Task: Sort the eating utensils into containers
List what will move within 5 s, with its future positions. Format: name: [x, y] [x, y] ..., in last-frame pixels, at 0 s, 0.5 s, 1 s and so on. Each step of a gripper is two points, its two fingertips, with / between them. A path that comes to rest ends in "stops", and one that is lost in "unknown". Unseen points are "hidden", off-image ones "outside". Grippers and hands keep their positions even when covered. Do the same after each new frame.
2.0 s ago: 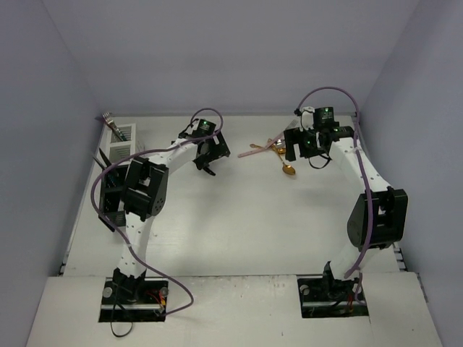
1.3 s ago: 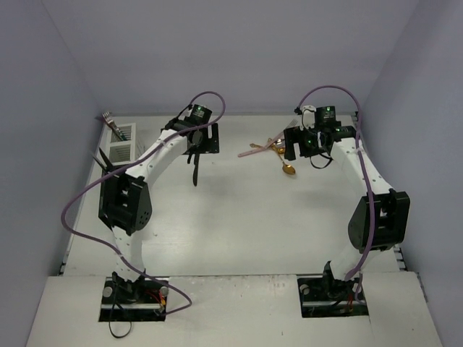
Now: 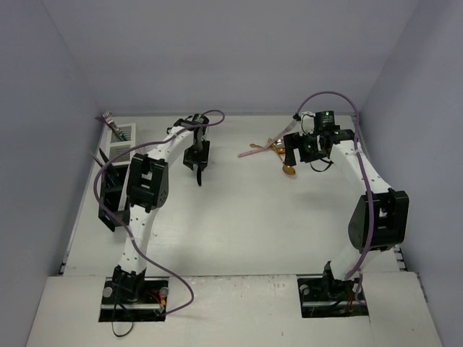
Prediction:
black knife: [198, 163] [200, 164] [195, 178] [192, 172] [160, 145] [124, 119] [97, 122] [102, 141] [107, 151] [107, 161] [106, 168]
robot's left gripper: [193, 170]/[202, 171] [197, 168]/[201, 168] [188, 192]/[191, 192] [188, 176]/[192, 177] [154, 155]/[158, 156] [128, 126]/[132, 126] [96, 128]/[100, 128] [101, 145]/[105, 145] [106, 157]/[110, 156] [88, 150]/[110, 146] [86, 142]/[110, 140]

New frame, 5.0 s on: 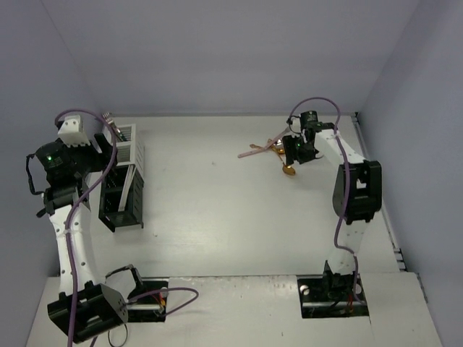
large gold spoon: [282, 159] [282, 159] [280, 160] [281, 186] [252, 190] hidden hidden hidden hidden [205, 174] [92, 98]
robot's left gripper: [92, 150]/[115, 147] [103, 164]/[125, 162] [103, 163]/[125, 161] [106, 163]/[128, 162] [178, 171]/[188, 192] [222, 208]/[217, 227] [243, 206]/[237, 220] [247, 210]/[243, 219] [247, 223]/[246, 225] [215, 192]/[216, 195] [89, 86]/[92, 86]
robot's right gripper: [287, 165]/[299, 163] [278, 162]/[287, 160] [279, 165]/[281, 164] [286, 195]/[287, 195] [253, 190]/[254, 190] [235, 204]/[236, 204] [234, 206]/[235, 206] [233, 205]/[234, 206] [230, 204]/[239, 204] [261, 162]/[273, 160] [267, 163]/[280, 157]

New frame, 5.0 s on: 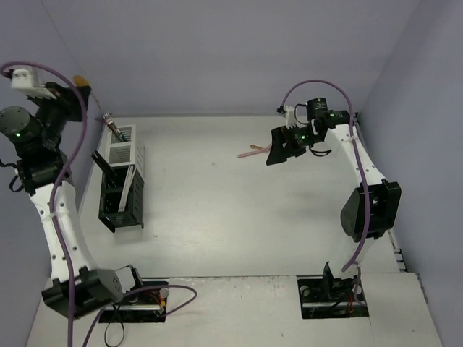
large gold spoon: [92, 98] [102, 118] [105, 133] [124, 145] [131, 145] stops
pink-handled silver spoon: [263, 149] [263, 149] [263, 149] [263, 149] [263, 149] [263, 149] [264, 149] [265, 148] [264, 151] [260, 164] [252, 167]
small gold spoon: [271, 149] [271, 149] [271, 149] [271, 149] [271, 149] [271, 149] [271, 149] [271, 149] [270, 152] [267, 163] [265, 168]
robot's left gripper: [89, 86]/[92, 86] [98, 106]/[99, 105] [100, 126]/[102, 125] [97, 128]/[109, 124] [127, 98]/[145, 106] [222, 145]/[231, 156] [240, 156]/[247, 166] [240, 153]/[248, 163] [246, 151]/[250, 156] [246, 170]/[247, 172] [230, 173]/[232, 176]
robot's right gripper: [267, 163]/[280, 157] [269, 167]/[282, 161] [270, 168]/[283, 162] [272, 168]/[285, 162] [282, 159]/[294, 155] [305, 160]/[318, 158] [310, 160]/[324, 157] stops

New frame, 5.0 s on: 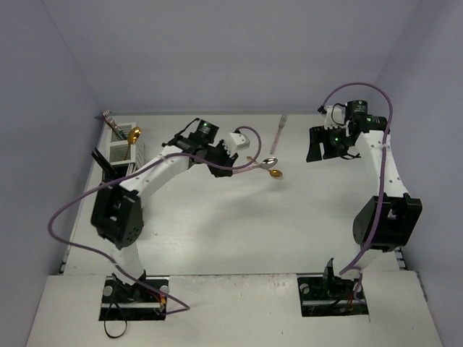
pink-handled silver spoon: [252, 167] [238, 160] [238, 156] [243, 161] [233, 176] [225, 186] [224, 187] [223, 189] [221, 185] [205, 191] [131, 116]
robot's left gripper: [230, 173]/[232, 176] [216, 170]/[219, 172] [220, 168]/[223, 170] [227, 172]/[229, 174] [226, 165]/[239, 180] [237, 170]/[245, 180] [230, 179]/[236, 187] [227, 177]/[233, 184] [230, 174]/[232, 176] [210, 183]/[212, 185] [126, 103]/[130, 104]
robot's right gripper: [308, 161]/[323, 158] [270, 164]/[278, 166] [254, 157]/[261, 162] [255, 152]/[256, 153] [253, 155]/[254, 155] [234, 162]/[235, 161] [234, 167]/[236, 166] [233, 168]/[234, 166] [233, 164]/[234, 163] [256, 131]/[269, 130] [269, 136]/[281, 137]

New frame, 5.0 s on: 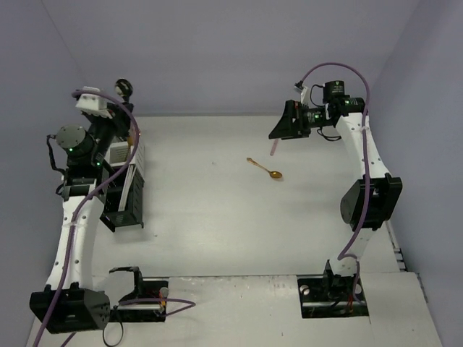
pink-handled silver spoon: [126, 111] [111, 114] [111, 124] [126, 140] [132, 145] stops
small gold spoon: [265, 168] [265, 168] [265, 168] [265, 168] [265, 168] [265, 168] [265, 168] [259, 173] [239, 175] [236, 189] hidden
robot's left gripper: [126, 103]/[130, 104] [100, 102]/[103, 102] [109, 115]/[112, 115] [104, 121]/[119, 121] [83, 88]/[104, 91] [118, 118]/[137, 127] [125, 127]/[143, 137] [131, 129]/[148, 142] [214, 175]/[209, 195] [238, 196]/[228, 211] [244, 199]/[236, 210]
robot's right gripper: [269, 136]/[281, 137] [270, 139]/[281, 140] [270, 143]/[281, 143] [270, 145]/[282, 144] [277, 160]/[290, 154] [267, 170]/[273, 166] [263, 172]/[268, 167] [261, 177]/[262, 176] [237, 177]/[238, 177] [234, 191]/[235, 191] [232, 192]/[232, 193]

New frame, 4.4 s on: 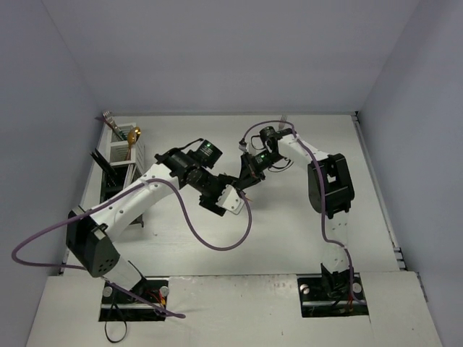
small gold spoon: [236, 189] hidden hidden [207, 163] [140, 123] [102, 113] [121, 139] [129, 149] stops
robot's left gripper: [232, 195]/[223, 210] [244, 199]/[235, 212] [241, 202]/[239, 204] [235, 207]/[234, 210] [135, 102]/[138, 103] [93, 95]/[95, 94] [104, 116]/[107, 116] [100, 117]/[112, 116] [73, 79]/[100, 86] [90, 117]/[114, 122] [89, 117]/[114, 123]
robot's right gripper: [236, 190]/[237, 191] [232, 192]/[233, 192] [230, 191]/[233, 193] [235, 166]/[245, 175] [267, 140]/[282, 141] [267, 144]/[283, 145] [268, 148]/[284, 148] [269, 148]/[285, 148] [292, 131]/[304, 133] [271, 139]/[287, 143] [271, 143]/[283, 145]

